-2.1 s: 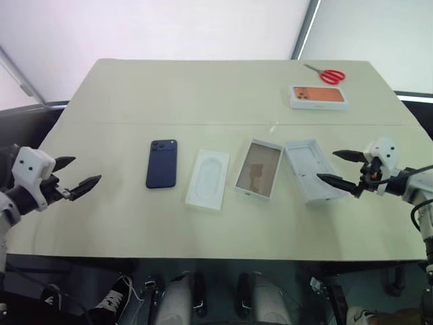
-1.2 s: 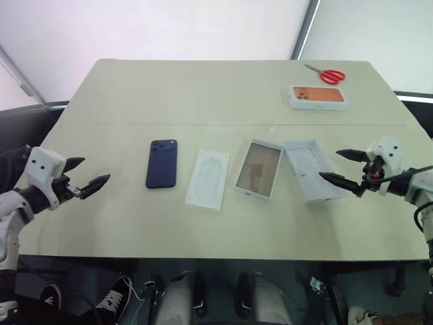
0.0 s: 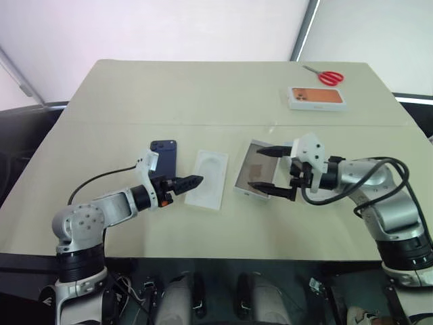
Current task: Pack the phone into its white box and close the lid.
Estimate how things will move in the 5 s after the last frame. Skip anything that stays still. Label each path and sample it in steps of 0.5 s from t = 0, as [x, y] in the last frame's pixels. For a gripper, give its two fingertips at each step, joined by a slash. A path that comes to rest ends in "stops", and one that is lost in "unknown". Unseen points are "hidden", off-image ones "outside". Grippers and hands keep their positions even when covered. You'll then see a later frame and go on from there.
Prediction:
white insert tray: [208, 179] [210, 179] [214, 179] [217, 174] [208, 159] [200, 144] [206, 144] [214, 148] [225, 162] [230, 165] [230, 169]
white box base with brown interior: [259, 170] [261, 171] [262, 171] [262, 171] [261, 171] [257, 169] [243, 171] [231, 173] stops
left gripper: [204, 177]/[192, 179] [208, 184]/[198, 188] [209, 189]/[201, 194] [204, 189]/[202, 190] [197, 175]/[195, 177] [191, 159]/[189, 161] [196, 160]/[194, 162] [203, 164]/[201, 166] [214, 176]/[212, 178] [219, 177]/[216, 180] [222, 174]/[213, 179]
right gripper: [248, 183]/[256, 151] [242, 182]/[251, 150] [241, 181]/[250, 149] [242, 182]/[250, 153] [242, 188]/[247, 173] [240, 192]/[242, 188] [238, 198]/[240, 182] [240, 200]/[243, 174] [254, 186]/[261, 161] [252, 182]/[259, 159] [250, 175]/[259, 152]

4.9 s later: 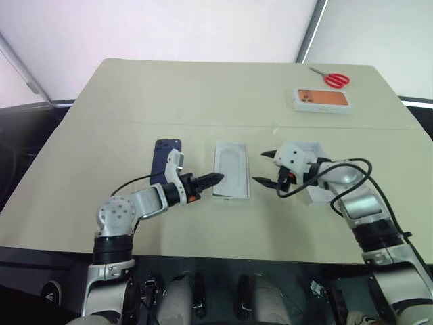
dark blue phone: [166, 163] [164, 164] [162, 164] [162, 164] [162, 164] [158, 165] [164, 164] [166, 161] [164, 161] [161, 160] [163, 156]
white box lid with blue phone picture: [317, 173] [315, 172] [313, 171] [313, 171] [313, 171] [309, 169] stops
left gripper: [224, 175]/[214, 181] [214, 167]/[207, 173] [180, 154]/[175, 161] [159, 146]/[153, 155] [145, 152]/[140, 159] [154, 160]/[144, 168] [162, 162]/[152, 169] [168, 167]/[160, 172] [168, 169]/[164, 172] [167, 169]/[164, 172] [170, 165]/[167, 167]
right gripper: [252, 177]/[260, 154] [241, 167]/[253, 145] [225, 160]/[229, 154] [218, 169]/[219, 167] [188, 158]/[190, 156] [178, 171]/[179, 167] [177, 173]/[178, 170] [177, 174]/[178, 171] [177, 173]/[178, 167] [181, 172]/[181, 157] [202, 188]/[202, 170]

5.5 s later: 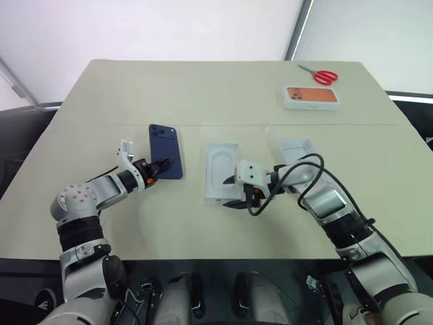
dark blue phone: [166, 152] [164, 150] [163, 149] [162, 148] [165, 144] [175, 146] [190, 154] [206, 160] stops
white insert tray: [223, 171] [218, 170] [212, 168] [206, 167] [201, 169] [202, 168] [206, 163] stops
white box base with brown interior: [223, 172] [218, 171] [212, 170] [206, 169] [201, 170] [202, 169] [206, 165] stops
left gripper: [173, 160]/[170, 163] [171, 160]/[168, 163] [169, 159]/[166, 162] [167, 158]/[164, 161] [171, 155]/[169, 157] [181, 157]/[178, 160] [196, 165]/[193, 167] [211, 168]/[208, 171] [212, 167]/[208, 171] [218, 157]/[204, 170] [209, 158]/[198, 169]
right gripper: [223, 204]/[223, 183] [215, 199]/[216, 187] [207, 197]/[209, 187] [199, 195]/[201, 188] [189, 207]/[193, 182] [194, 193]/[200, 169] [231, 167]/[237, 146] [227, 162]/[235, 142] [226, 162]/[234, 142] [225, 165]/[234, 144] [225, 165]/[233, 147]

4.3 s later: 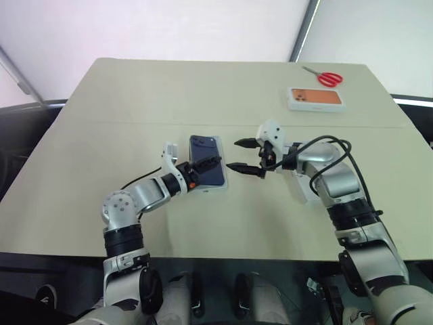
dark blue phone: [206, 160] [208, 160] [207, 161] [207, 162] [208, 163] [225, 166] [245, 166] [253, 165] stops
white box base with brown interior: [208, 164] [208, 164] [208, 164] [208, 164] [209, 164] [225, 167] [245, 167] [254, 167] stops
white box lid with blue phone picture: [313, 171] [313, 171] [313, 171] [313, 171] [314, 171] [315, 171] [315, 170] [314, 169] [316, 168] [320, 167] [321, 166]
left gripper: [221, 158]/[206, 171] [214, 156]/[200, 168] [203, 160]/[193, 171] [191, 164]/[187, 174] [190, 165]/[188, 175] [208, 164]/[206, 174] [228, 164]/[224, 174] [235, 164]/[231, 175] [219, 157]/[206, 158] [200, 155]/[182, 142] [192, 161]/[175, 139]
right gripper: [225, 165]/[234, 144] [225, 166]/[233, 145] [226, 164]/[231, 151] [226, 163]/[229, 156] [226, 162]/[228, 160] [244, 163]/[245, 161] [263, 161]/[264, 159] [270, 159]/[270, 157] [272, 161]/[280, 152] [278, 159]/[294, 143] [287, 161]/[302, 141]

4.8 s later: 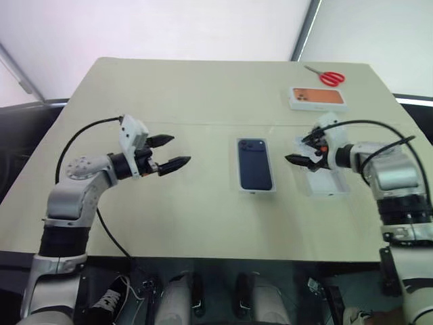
white box lid with blue phone picture: [321, 167] [321, 166] [318, 164] [295, 150] [232, 129] [229, 147] [236, 156] [248, 160] [252, 160] stops
left gripper: [191, 158]/[175, 137] [192, 165]/[177, 141] [192, 170]/[179, 143] [193, 167]/[178, 142] [194, 155]/[176, 135] [211, 153]/[201, 145] [230, 154]/[227, 156] [244, 155]/[241, 158] [234, 152]/[231, 155] [226, 158]/[223, 161] [234, 158]/[231, 160]
right gripper: [285, 157]/[302, 140] [291, 168]/[302, 143] [295, 173]/[300, 148] [278, 154]/[281, 152] [225, 132]/[231, 135] [221, 146]/[227, 148] [232, 151]/[238, 150] [266, 164]/[277, 150] [271, 154]/[281, 141] [270, 146]/[272, 144] [266, 152]/[268, 150]

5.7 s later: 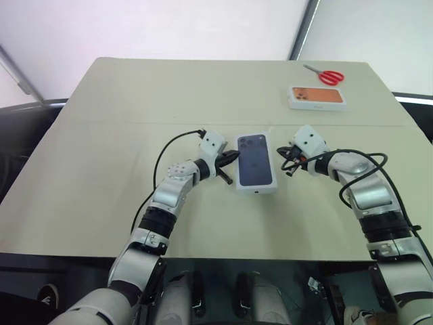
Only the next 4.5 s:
left gripper: [240, 152]/[237, 155] [236, 161]/[233, 163] [237, 160]/[235, 162] [240, 159]/[237, 161] [239, 158]/[236, 160] [245, 147]/[243, 150] [248, 154]/[245, 157] [243, 168]/[239, 168] [222, 165]/[213, 157] [201, 162]/[186, 146]
right gripper: [277, 150]/[279, 149] [275, 155]/[277, 154] [276, 159]/[278, 157] [278, 160]/[279, 159] [282, 156]/[284, 154] [279, 144]/[281, 142] [276, 151]/[278, 149] [279, 154]/[282, 150] [276, 160]/[284, 148] [274, 166]/[285, 147]

